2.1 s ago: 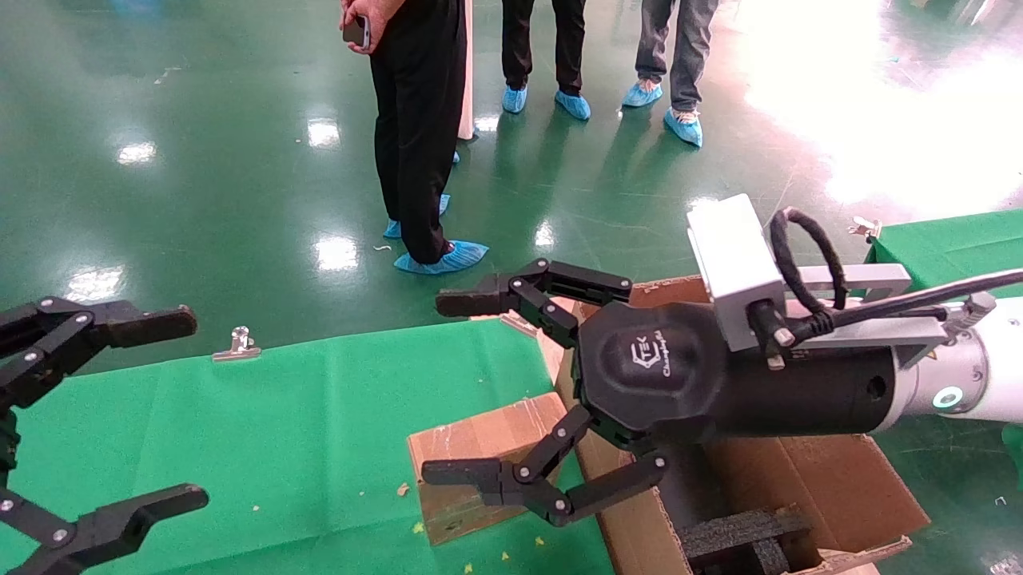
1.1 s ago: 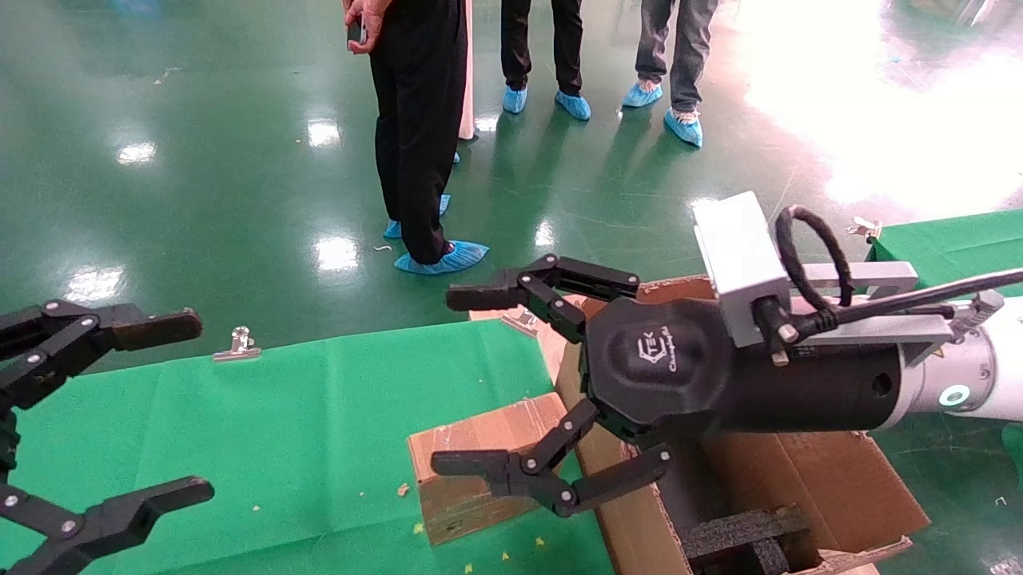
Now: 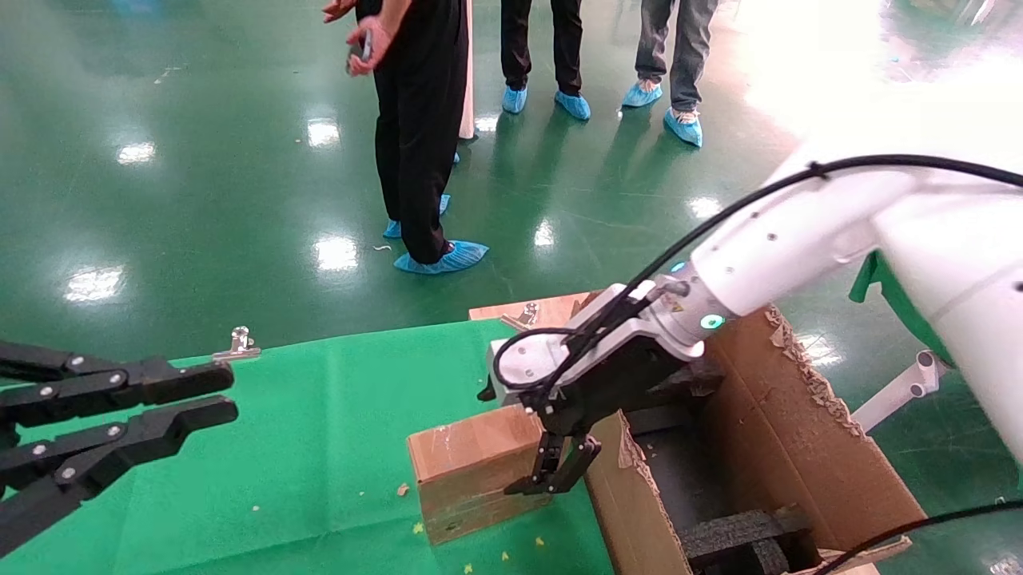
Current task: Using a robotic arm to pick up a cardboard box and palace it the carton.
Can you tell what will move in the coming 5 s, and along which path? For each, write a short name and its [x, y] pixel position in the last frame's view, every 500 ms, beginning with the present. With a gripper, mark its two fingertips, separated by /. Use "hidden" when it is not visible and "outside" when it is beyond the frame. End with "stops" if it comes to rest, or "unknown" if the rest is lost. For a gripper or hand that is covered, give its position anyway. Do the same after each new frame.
small cardboard box: [488, 468] [488, 468] [488, 468] [487, 469] [485, 471] [475, 414] [502, 332] [555, 246] [693, 292] [793, 363] [804, 375]
robot's left gripper: [152, 420]/[148, 386] [152, 407]/[151, 398] [152, 418]/[148, 387] [142, 453]/[133, 361] [124, 484]/[113, 343] [117, 495]/[105, 338] stops
robot's right gripper: [505, 476]/[484, 403] [518, 472]/[489, 406] [518, 472]/[489, 407] [512, 469]/[488, 415] [503, 460]/[489, 429] [492, 407]/[486, 390] [505, 279]/[501, 263] [592, 231]/[589, 214] [727, 281]/[725, 265] [809, 331]/[810, 318] [816, 343]/[822, 334]

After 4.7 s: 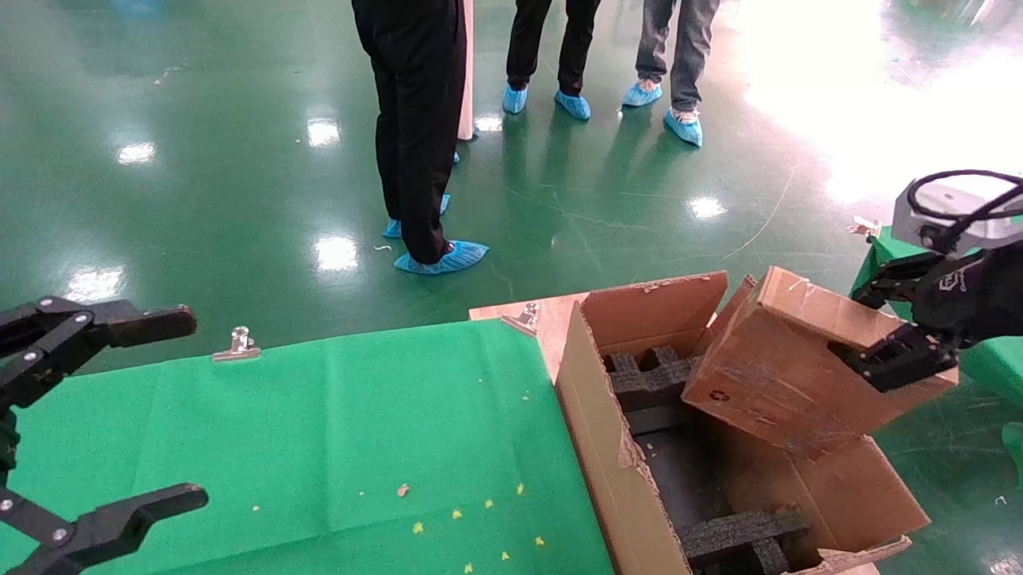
small cardboard box: [812, 363] [799, 383] [799, 391] [797, 392] [795, 393] [796, 397] [781, 408] [768, 419] [761, 430] [757, 439] [755, 443]
robot's right gripper: [817, 335]/[820, 322] [813, 352]/[820, 345] [808, 365]/[817, 359] [809, 362]/[817, 357] [806, 361]/[816, 359] [801, 368]/[812, 366] [784, 381]/[794, 379] [767, 393]/[777, 391] [757, 409]/[766, 407] [750, 426]/[759, 424] [745, 432]/[754, 429]

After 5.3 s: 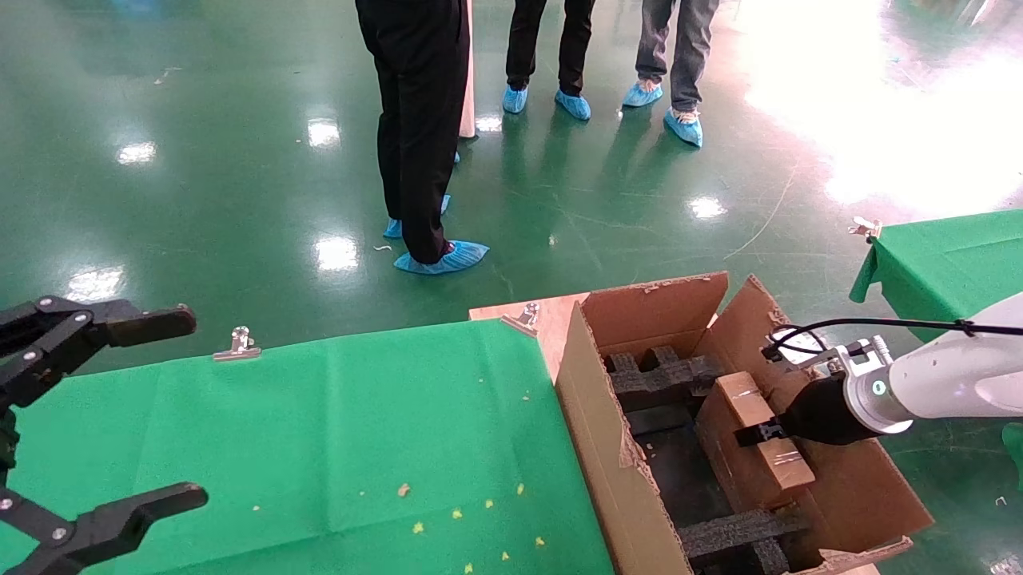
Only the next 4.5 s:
small cardboard box: [754, 444] [744, 455] [735, 467] stops
robot's right gripper: [744, 432]/[757, 428] [736, 421]/[765, 412] [719, 365]/[762, 351] [653, 296]/[695, 272] [582, 303]/[617, 269] [538, 317]/[571, 276] [470, 347]/[496, 287] [430, 381]/[449, 295] [430, 421]/[440, 304] [453, 445]/[458, 310]

